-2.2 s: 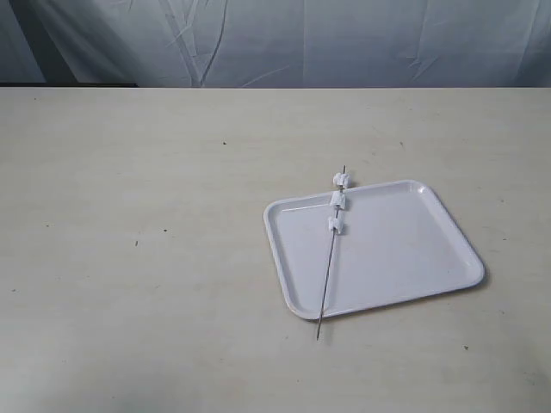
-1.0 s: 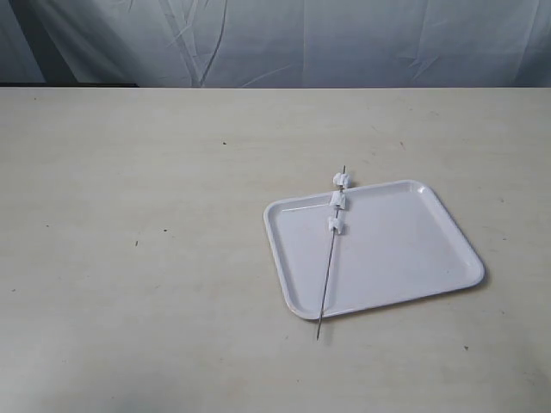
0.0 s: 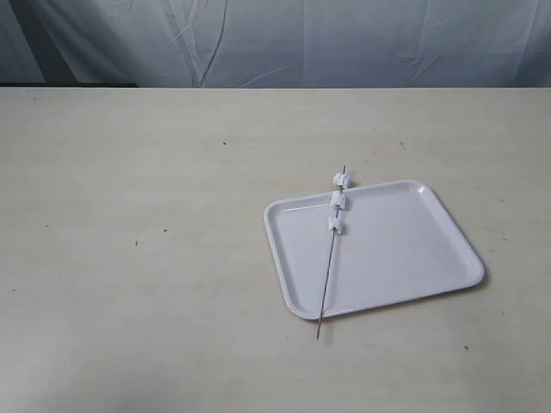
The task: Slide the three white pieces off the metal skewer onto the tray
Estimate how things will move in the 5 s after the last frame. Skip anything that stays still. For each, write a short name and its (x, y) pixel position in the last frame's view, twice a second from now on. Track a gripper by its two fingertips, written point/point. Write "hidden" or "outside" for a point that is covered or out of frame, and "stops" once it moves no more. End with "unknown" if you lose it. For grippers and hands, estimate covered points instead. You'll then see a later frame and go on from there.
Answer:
robot's left gripper: outside outside outside outside outside outside outside outside (110, 123)/(133, 113) (214, 130)/(237, 124) (257, 154)/(280, 149)
robot's right gripper: outside outside outside outside outside outside outside outside (447, 133)/(469, 144) (353, 209)/(383, 220) (311, 228)/(342, 241)

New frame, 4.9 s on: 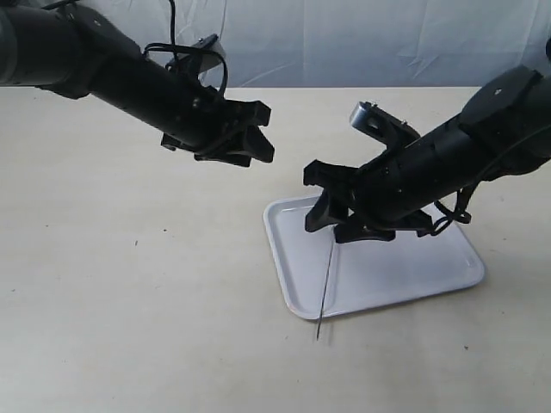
metal skewer: (331, 252) (331, 252) (331, 252) (329, 252) (327, 251) (321, 230) (372, 204) (407, 231) stops
white soft piece: hidden (342, 180) (342, 180) (341, 180) (340, 180) (309, 153) (349, 104) (379, 109) (387, 104) stops
white soft piece: hidden hidden (338, 200) (337, 200) (336, 200) (313, 175) (356, 133) (386, 145) (392, 142) stops
white soft piece: hidden hidden hidden hidden hidden (313, 197) (364, 169) (396, 190) (401, 191) stops
robot's left gripper: (252, 161)/(276, 155) (262, 137)/(286, 131) (264, 136)/(287, 129) (265, 145)/(288, 138) (268, 151)/(291, 144) (274, 149)/(297, 141) (255, 105)/(282, 88) (365, 119)/(391, 97) (369, 129)/(393, 109) (385, 117)/(407, 96) (394, 109)/(398, 105)
robot's right gripper: (307, 224)/(337, 236) (316, 252)/(348, 263) (308, 274)/(340, 285) (311, 274)/(338, 284) (321, 280)/(324, 282) (322, 275)/(323, 275) (375, 229)/(376, 230) (404, 282)/(405, 282) stops

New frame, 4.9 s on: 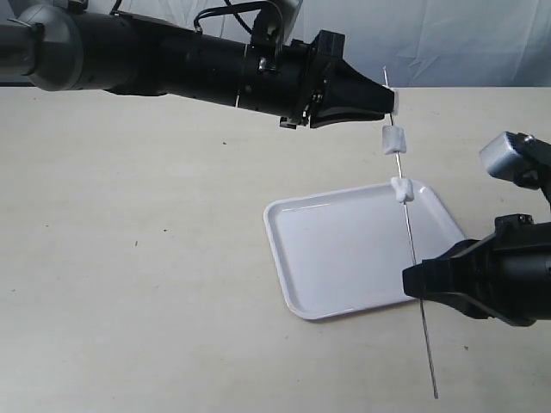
metal skewer: (411, 232) (411, 231) (413, 245) (415, 259) (414, 258) (412, 245) (410, 233) (406, 230) (402, 234) (402, 231) (405, 225)
white soft piece: (388, 102) (390, 96) hidden hidden hidden hidden (345, 256) stops
white soft piece: (393, 139) (396, 137) (401, 154) (407, 172) (409, 171) (409, 157) (410, 143) (405, 139) (397, 140) (398, 138) (401, 135)
white soft piece: (402, 189) (404, 188) (407, 205) (411, 222) (412, 221) (411, 208) (410, 195) (405, 189) (398, 188) (398, 187) (402, 182)
robot's left gripper: (392, 111)/(400, 104) (395, 103)/(397, 100) (384, 84)/(386, 82) (314, 217)/(316, 217) (326, 263)/(333, 262) (355, 196)/(374, 183) (387, 156)/(403, 143) (409, 127)/(426, 114) (393, 128)/(409, 114) (386, 127)/(402, 112) (397, 142)/(414, 129)
robot's right gripper: (402, 280)/(403, 280) (402, 281)/(403, 281) (402, 349)/(403, 349) (405, 328)/(407, 328) (405, 323)/(406, 323) (404, 325)/(406, 325) (390, 291)/(392, 291) (391, 280)/(393, 280) (388, 281)/(389, 281) (389, 278)/(390, 279) (390, 273)/(392, 274)

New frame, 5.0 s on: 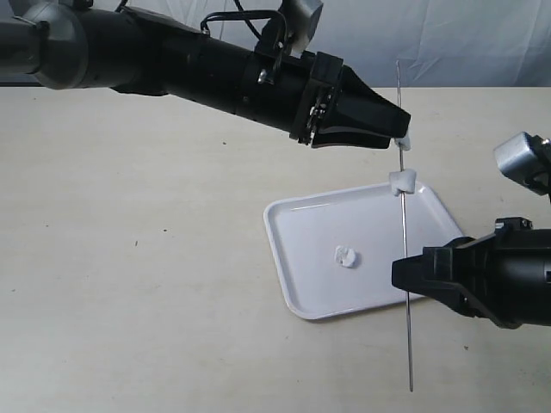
metal skewer: (405, 225) (405, 225) (405, 225) (405, 224) (405, 224) (409, 216) (410, 215) (403, 243) (406, 244) (411, 234) (412, 228)
white soft piece: (401, 135) (401, 135) (401, 135) (401, 135) (403, 134) (408, 127) (409, 126) (395, 134) (397, 131) (408, 123) (409, 119)
white soft piece: (402, 182) (402, 182) (402, 181) (402, 181) (403, 181) (408, 176) (409, 177) (400, 202) (402, 202) (409, 192) (410, 188)
robot's left gripper: (397, 142)/(414, 129) (394, 141)/(413, 127) (394, 135)/(414, 120) (405, 142)/(425, 131) (406, 140)/(419, 133) (413, 131)/(417, 129) (411, 124)/(415, 122) (406, 108)/(414, 102) (394, 98)/(404, 89) (396, 118)/(411, 106) (405, 124)/(418, 114)
robot's right gripper: (390, 273)/(392, 274) (391, 272)/(392, 273) (391, 272)/(392, 272) (391, 272)/(392, 272) (391, 272)/(392, 272) (394, 270)/(395, 270) (394, 277)/(396, 277) (391, 291)/(393, 291) (393, 297)/(394, 297) (400, 283)/(401, 283) (399, 279)/(400, 279)

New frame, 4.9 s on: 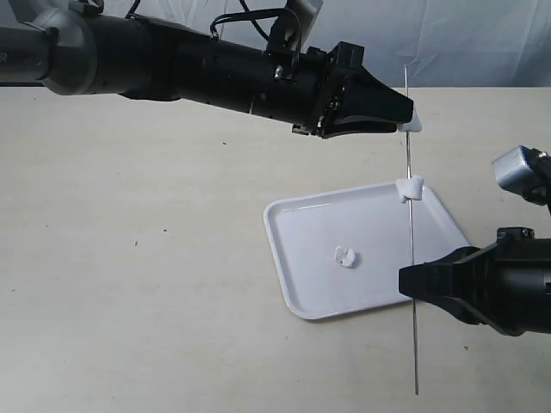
metal skewer: (412, 229) (412, 226) (412, 234) (407, 253) (405, 264) (412, 256) (417, 194) (424, 177) (429, 181) (426, 182) (420, 182)
white soft piece: (409, 120) (411, 117) (410, 112) (384, 103) (347, 117) (325, 224) (319, 247) stops
white soft piece: (410, 188) (411, 187) (411, 194) (403, 214) (400, 226) (409, 216) (418, 160) (425, 143) (429, 147) (428, 147) (422, 145)
robot's left gripper: (404, 125)/(420, 113) (410, 121)/(412, 119) (410, 112)/(412, 111) (402, 97)/(403, 96) (347, 117)/(349, 117) (329, 247)/(331, 247) (353, 198)/(368, 192) (386, 156)/(398, 150) (400, 134)/(414, 128) (415, 150)/(428, 149) (417, 149)/(430, 146)
robot's right gripper: (399, 279)/(400, 279) (399, 279)/(400, 279) (397, 288)/(398, 288) (392, 317)/(394, 317) (394, 323)/(395, 323) (400, 309)/(401, 309) (404, 284)/(405, 284) (399, 242)/(400, 242) (413, 246)/(415, 246) (408, 244)/(410, 244) (401, 244)/(402, 244)

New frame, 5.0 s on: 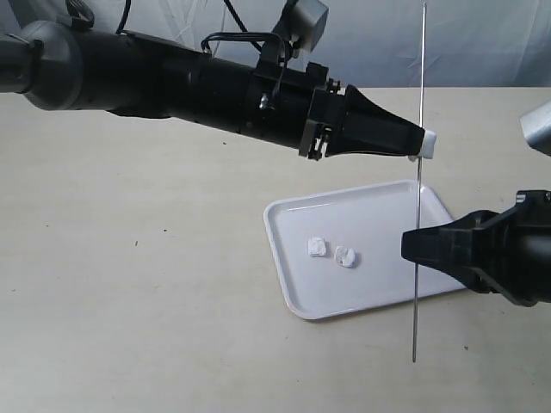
metal skewer: (419, 182) (419, 180) (419, 182) (416, 213) (410, 242) (411, 235) (428, 175) (405, 165) (395, 157) (389, 200) (385, 214)
white soft piece: (422, 145) (422, 143) (425, 141) (430, 135) (427, 109) (391, 111) (323, 204) (307, 231) (305, 237) stops
robot's left gripper: (418, 148)/(430, 145) (420, 144)/(430, 142) (427, 143)/(428, 143) (433, 139)/(434, 138) (433, 111)/(434, 110) (401, 48)/(402, 48) (323, 217)/(325, 217) (310, 231)/(321, 231) (308, 229)/(334, 230) (295, 180)/(322, 187) (265, 124)/(295, 135)
robot's right gripper: (401, 244)/(402, 244) (400, 243)/(401, 243) (398, 241)/(399, 241) (390, 253)/(391, 253) (382, 315)/(383, 315) (378, 342)/(379, 342) (408, 247)/(410, 247) (394, 224)/(395, 224) (388, 210)/(390, 210) (387, 244)/(389, 244) (382, 243)/(383, 243)

